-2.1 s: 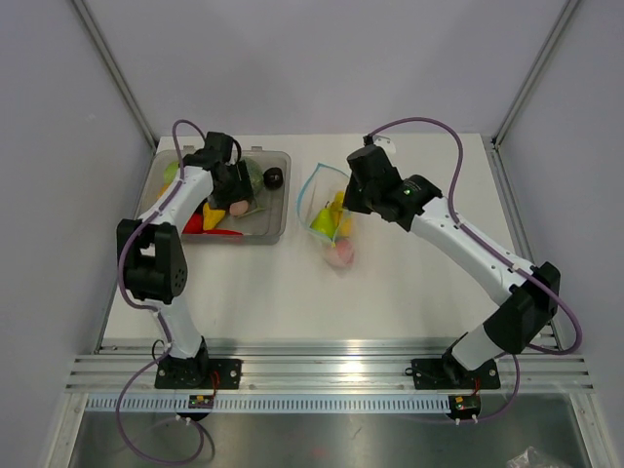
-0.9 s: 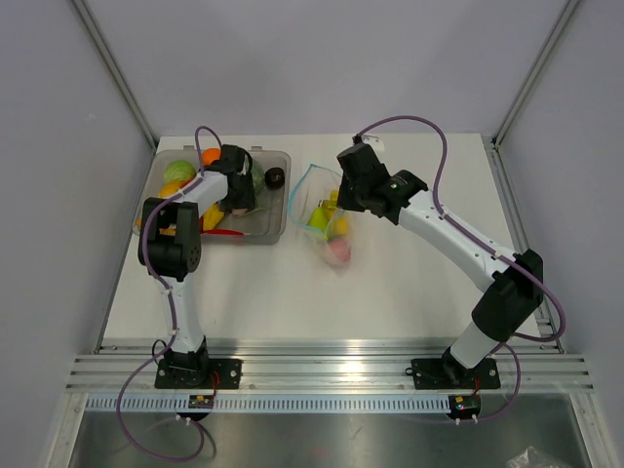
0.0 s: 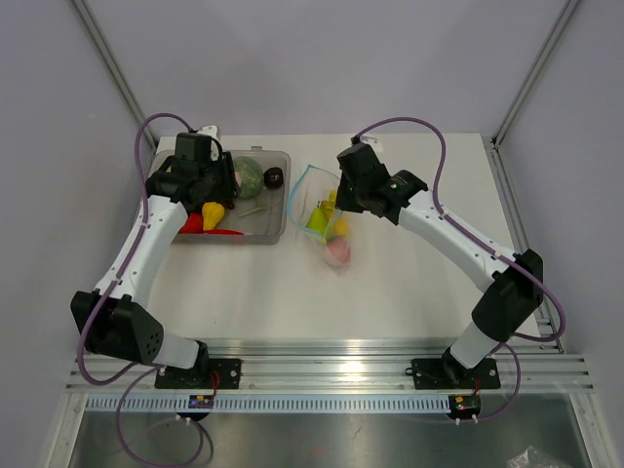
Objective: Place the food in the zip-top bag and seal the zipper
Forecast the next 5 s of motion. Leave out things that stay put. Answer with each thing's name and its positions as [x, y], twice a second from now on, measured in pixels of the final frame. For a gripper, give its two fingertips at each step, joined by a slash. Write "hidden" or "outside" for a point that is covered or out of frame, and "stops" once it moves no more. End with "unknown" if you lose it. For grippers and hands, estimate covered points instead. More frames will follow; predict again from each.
brown egg: [234, 179] [263, 227] [248, 216] [245, 217] [246, 224] [246, 225] [246, 226] [246, 226] [245, 224] [247, 189] [306, 194]
robot's left gripper: [226, 192]/[239, 190] [255, 191]/[267, 191] [245, 199]/[267, 196] [227, 215]/[258, 209] [229, 218]/[258, 217] [232, 221]/[258, 220] [234, 225]/[258, 222] [237, 228]/[259, 226] [237, 225]/[255, 223] [237, 185]/[257, 183] [302, 187]/[320, 189]

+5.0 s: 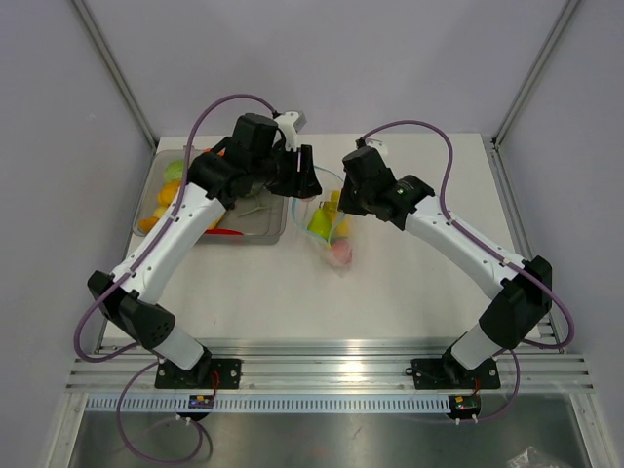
brown egg: [307, 194] [332, 256] [338, 258] stops
yellow pear: [213, 215] hidden [213, 215] [213, 215] [213, 215] [214, 205] [216, 186] [274, 185] [318, 200] [325, 237] [328, 243]
red chili pepper: [220, 232] [220, 232] [220, 232] [220, 232] [220, 232] [226, 230] [236, 227] stops
robot's left gripper: [302, 187]/[320, 190] [304, 202]/[334, 206] [224, 192]/[250, 178] [200, 218]/[228, 212] [199, 210]/[227, 207] [207, 214]/[226, 212] [204, 180]/[225, 176] [281, 173]/[301, 174] [316, 190]/[333, 190] [320, 199]/[347, 197] [267, 152]/[289, 148]

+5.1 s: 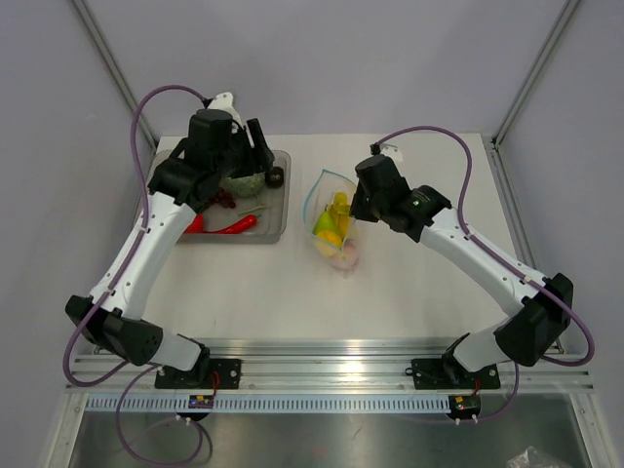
red chili pepper: [237, 226] [237, 226] [236, 228] [229, 219] [244, 175] [294, 178] [334, 199] [345, 217] [355, 241] stops
robot's left gripper: [249, 161]/[273, 156] [238, 216]/[263, 221] [236, 222]/[258, 229] [239, 216]/[250, 220] [240, 154]/[252, 154] [318, 173]/[323, 178] [337, 190]/[341, 194] [345, 201]/[352, 207] [336, 175]/[345, 186] [299, 188]/[323, 191] [296, 198]/[316, 199]

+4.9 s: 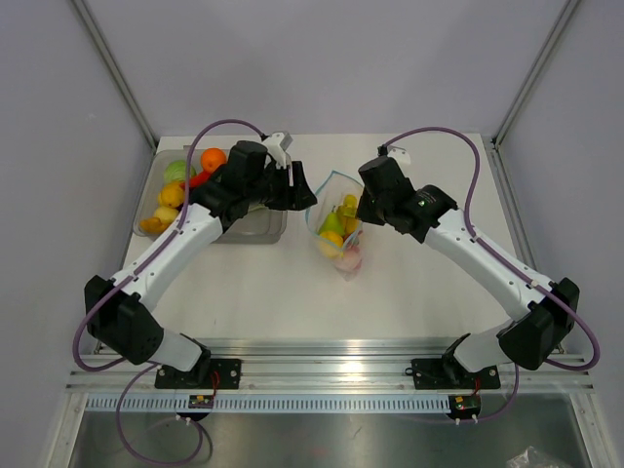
clear zip-top bag with blue zipper: [336, 223] [336, 222] [339, 219] [339, 220] [338, 218] [335, 216] [336, 226] [342, 240] [338, 246] [335, 247] [345, 249]
brown egg: [346, 261] [349, 259] [361, 248] [361, 248] [358, 247] [355, 247] [355, 247] hidden hidden hidden [386, 243]
yellow pear: [331, 244] [332, 244] [343, 243] [345, 242] [342, 240] [339, 240] [341, 239] [342, 246] [344, 252] stops
red chili pepper: [356, 245] [355, 242] [352, 228] [353, 225] [351, 224] [347, 222] [347, 224] [349, 232] hidden hidden [374, 243]
green pear: [331, 225] [331, 226] [333, 231] [335, 230] [332, 227] [330, 225] [330, 229] [330, 237] hidden hidden [369, 260]
yellow banana bunch: [349, 217] [345, 217] [333, 215] [333, 215] [330, 216] [328, 216] [328, 227] [336, 246] [333, 251] [332, 253] [346, 258]
pink peach: [350, 255] [353, 253] [365, 241] [364, 242] [360, 241] [357, 241] [361, 246] [368, 254] [370, 256] [369, 256] [379, 255]
robot's left gripper: [297, 198]/[316, 200] [304, 205]/[318, 205] [316, 209]/[316, 209] [314, 204]/[314, 204] [313, 199]/[313, 199] [313, 200]/[313, 200] [296, 202]/[318, 198] [332, 198]/[342, 222] [365, 224]/[365, 251] [369, 239]/[369, 248] [370, 239]/[370, 239]
robot's right gripper: [361, 210]/[361, 210] [356, 204]/[356, 204] [333, 188]/[345, 186] [363, 219]/[388, 213] [364, 256]/[382, 245] [362, 240]/[365, 238] [364, 232]/[364, 232] [359, 235]/[359, 235] [361, 241]/[361, 241] [362, 242]/[362, 242] [373, 236]/[373, 236]

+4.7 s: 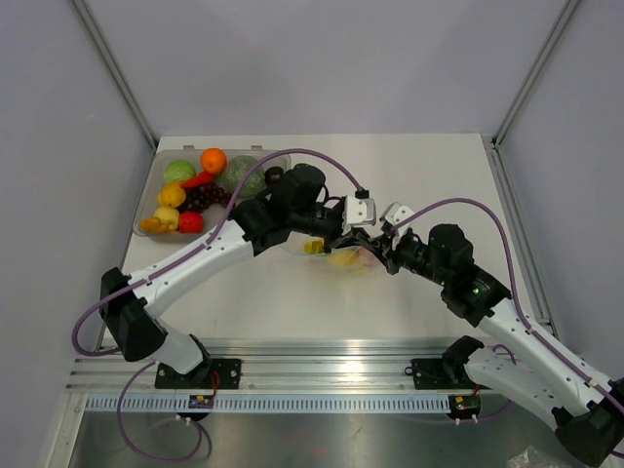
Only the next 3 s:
clear zip-top bag with blue zipper: [335, 248] [353, 250] [367, 246] [371, 238] [397, 172] [394, 240] [395, 250]
brown egg: hidden [386, 243] [404, 240] [408, 231] [432, 174] [424, 253] [424, 264]
yellow pear: [343, 256] [354, 251] [369, 242] [372, 233] [403, 169] [393, 244] [394, 254]
red chili pepper: hidden [374, 243] [390, 235] [394, 225] [422, 166] [415, 226] [411, 251]
green pear: hidden [369, 260] [378, 260] [381, 253] [403, 189] [399, 226] [400, 235]
yellow banana bunch: [332, 254] [359, 261] [368, 263] [370, 257] [388, 188] [396, 208] [397, 216]
pink peach: [369, 256] [389, 254] [406, 253] [408, 246] [428, 185] [432, 231] [433, 240]
robot's left gripper: [370, 243]/[370, 243] [358, 234]/[358, 234] [313, 234]/[313, 235] [311, 228]/[311, 228] [349, 152]/[349, 153] [332, 165]/[347, 193] [277, 200]/[306, 213]
robot's right gripper: [364, 242]/[364, 242] [387, 227]/[387, 227] [415, 215]/[415, 215] [415, 206]/[415, 206] [455, 149]/[455, 149] [452, 189]/[488, 203] [455, 218]/[488, 237]

